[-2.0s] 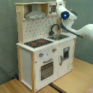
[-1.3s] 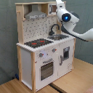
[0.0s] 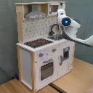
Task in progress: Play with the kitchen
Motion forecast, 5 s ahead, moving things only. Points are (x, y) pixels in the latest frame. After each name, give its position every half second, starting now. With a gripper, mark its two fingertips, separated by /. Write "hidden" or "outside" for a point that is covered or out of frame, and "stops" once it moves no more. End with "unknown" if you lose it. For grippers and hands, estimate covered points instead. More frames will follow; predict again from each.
gripper: (59, 15)/(60, 24) (58, 18)/(59, 26) (58, 20)/(58, 28) (59, 22)/(59, 29) (59, 26)/(59, 32) (60, 31)/(60, 36) (58, 33)/(59, 38) (57, 34)/(58, 39) (56, 35)/(57, 40) (56, 37)/(56, 41) (56, 39)/(56, 39)

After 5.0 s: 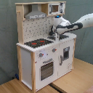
small silver pot: (57, 39) (55, 36) (54, 34) (52, 33) (49, 33) (45, 34) (43, 35) (41, 35) (39, 36) (37, 38) (35, 40)
gripper: (56, 39)/(56, 39) (56, 37)/(56, 37) (56, 35)/(56, 35) (54, 33)/(54, 33) (50, 34)/(50, 34) (47, 36)/(47, 36) (45, 36)/(45, 36) (43, 36)/(43, 36) (41, 37)/(41, 37) (39, 40)/(39, 40) (37, 41)/(37, 41)

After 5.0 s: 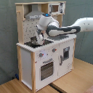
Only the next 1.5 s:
gripper: (37, 41)/(37, 41) (35, 41)/(35, 41) (34, 39)/(36, 44) (34, 33)/(36, 39)

